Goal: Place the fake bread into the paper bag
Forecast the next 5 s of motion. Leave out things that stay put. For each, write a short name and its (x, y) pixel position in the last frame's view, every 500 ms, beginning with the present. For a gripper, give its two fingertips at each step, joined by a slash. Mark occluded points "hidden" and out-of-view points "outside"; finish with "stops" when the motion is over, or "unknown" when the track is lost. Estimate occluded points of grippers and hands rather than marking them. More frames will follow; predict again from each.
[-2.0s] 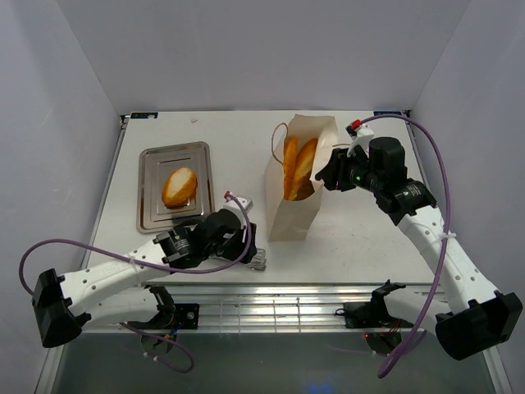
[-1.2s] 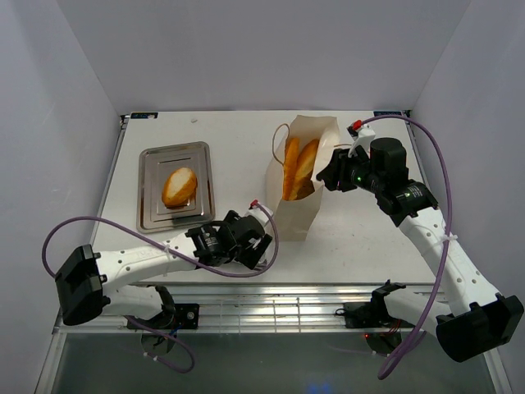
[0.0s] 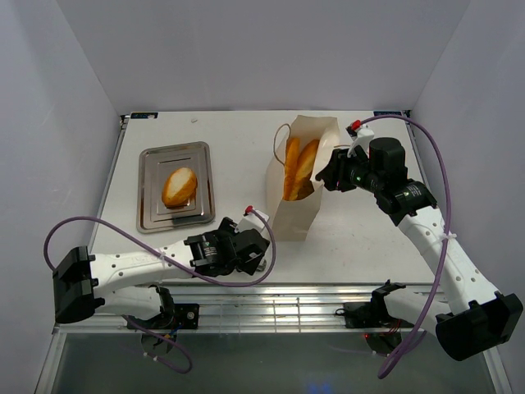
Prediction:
paper bag with bread: (299, 177) (299, 177) (299, 177) (299, 175) (302, 174) (307, 171) (313, 170) stops
metal tongs: (224, 256) (222, 257) hidden hidden hidden hidden (219, 250) (218, 248) (217, 248) (237, 245) (240, 221)
robot's left gripper: (228, 243)/(252, 257) (235, 258)/(255, 276) (230, 248)/(249, 264) (228, 242)/(238, 250) (231, 238)/(232, 239) (236, 238)/(238, 239) (236, 239)/(249, 243) (239, 235)/(254, 242) (242, 234)/(250, 238) (256, 218)/(256, 218) (243, 192)/(261, 194)
robot's right gripper: (317, 176)/(327, 174) (316, 176)/(327, 174) (317, 177)/(327, 174) (317, 177)/(328, 174) (318, 176)/(328, 174) (327, 163)/(330, 162) (349, 154)/(350, 154) (344, 154)/(345, 154) stops

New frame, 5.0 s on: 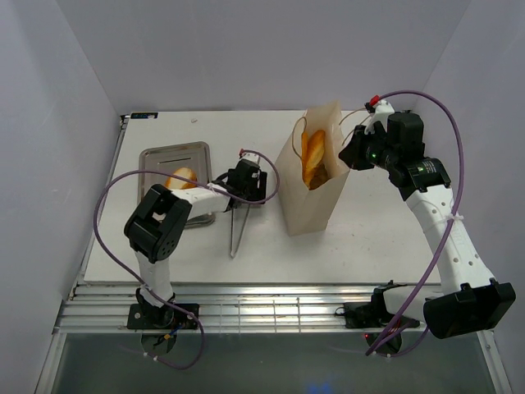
robot's left gripper: (241, 193)/(261, 196) (239, 194)/(265, 197) (214, 240)/(239, 239) (221, 242)/(242, 241) (236, 238)/(245, 237) (240, 234)/(246, 233) (234, 220)/(241, 217) (236, 235)/(242, 232) (232, 239)/(238, 236) (234, 238)/(245, 237) (227, 237)/(248, 237)

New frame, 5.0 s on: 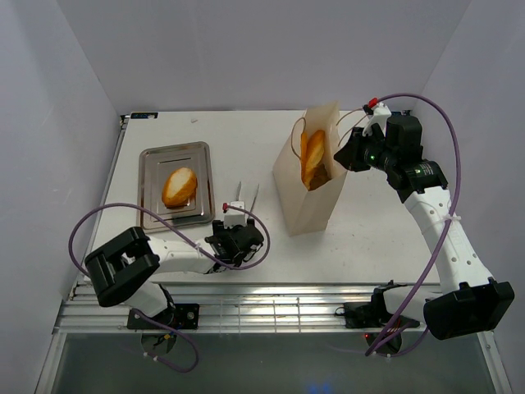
metal tongs: (244, 219) (242, 219) (238, 220) (232, 208) (197, 182) (162, 156) (180, 200) (199, 242) (209, 256) (210, 261) (212, 262)
robot's left gripper: (227, 237)/(248, 236) (231, 236)/(239, 236) (235, 237)/(242, 236) (229, 224)/(236, 222) (212, 196)/(218, 192) (164, 176)/(169, 169) (163, 208)/(168, 198) (165, 209)/(167, 205) (161, 216)/(168, 205) (147, 205)/(157, 194) (141, 198)/(152, 186)
robot's right gripper: (335, 156)/(337, 156) (333, 156)/(338, 156) (324, 156)/(348, 152) (328, 143)/(352, 138) (314, 126)/(336, 114) (230, 186)/(247, 167) (216, 224)/(235, 212) (214, 224)/(232, 213) (218, 228)/(236, 218) (206, 251)/(225, 239) (199, 247)/(222, 244)

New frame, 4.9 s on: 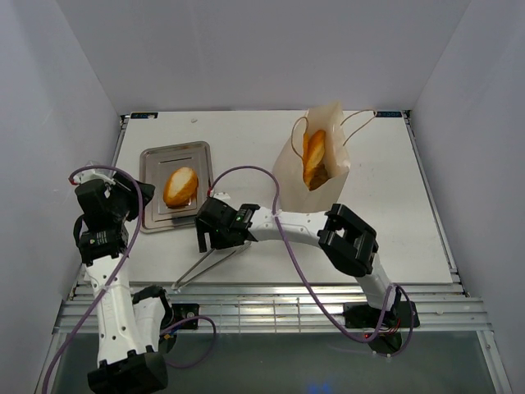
metal tongs: (210, 263) (228, 256) (246, 250) (260, 235) (262, 231) (262, 231) (262, 231) (262, 231) (262, 231) (262, 232) (256, 232)
robot's left gripper: (141, 198)/(152, 186) (138, 194)/(150, 182) (139, 193)/(151, 182) (144, 199)/(156, 188) (147, 200)/(159, 190) (149, 200)/(161, 189) stops
robot's right gripper: (202, 249)/(225, 245) (204, 244)/(216, 245) (236, 237)/(237, 237) (248, 221)/(255, 217) (234, 217)/(256, 200) (265, 254)/(287, 238) (255, 256)/(276, 244) (256, 258)/(274, 248) (264, 255)/(273, 250) (272, 255)/(277, 253) (268, 256)/(273, 254)

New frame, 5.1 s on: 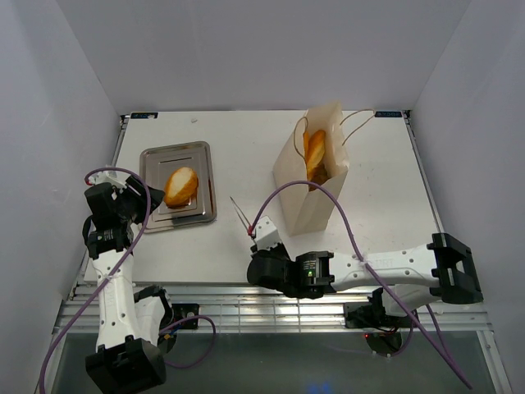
metal tongs: (253, 232) (223, 237) (212, 243) (210, 257) (212, 257) (210, 255) (208, 254) (209, 254) (213, 253) (215, 235) (202, 220)
robot's left gripper: (151, 203)/(163, 192) (149, 202)/(161, 191) (147, 202)/(159, 191) (145, 202)/(158, 191) (145, 202)/(158, 191) (145, 202)/(158, 191) (145, 202)/(158, 191) (146, 202)/(159, 191) (147, 201)/(160, 190) (145, 196)/(158, 185) (146, 194)/(156, 180)
robot's right gripper: (263, 256)/(268, 253) (229, 249)/(234, 245) (228, 256)/(231, 253) (227, 276)/(231, 269) (227, 279)/(236, 263) (216, 276)/(224, 260) (214, 266)/(222, 250) (215, 261)/(219, 253) (216, 261)/(220, 255) (221, 243)/(226, 239) (204, 224)/(210, 221)

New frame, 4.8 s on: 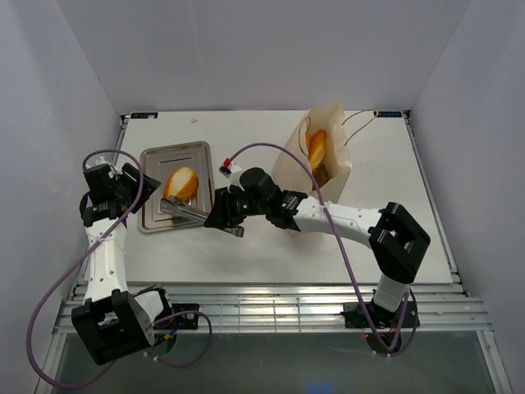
metal tongs: (202, 218) (202, 223) (201, 223) (203, 220) (205, 214) (200, 211) (200, 212) (209, 222) (224, 239) stops
robot's left gripper: (147, 195)/(158, 182) (143, 187)/(154, 174) (143, 193)/(154, 180) (134, 213)/(142, 200) (139, 219)/(143, 214) (128, 218)/(129, 217) (120, 219)/(122, 217) (120, 197)/(127, 190) (125, 186)/(132, 178) (129, 186)/(137, 178) (135, 184)/(143, 176)
robot's right gripper: (205, 224)/(212, 221) (205, 230)/(212, 227) (203, 230)/(211, 226) (206, 226)/(214, 222) (208, 222)/(216, 217) (203, 218)/(211, 213) (203, 219)/(211, 215) (214, 232)/(222, 226) (227, 250)/(236, 243) (221, 250)/(236, 239) (230, 228)/(249, 216)

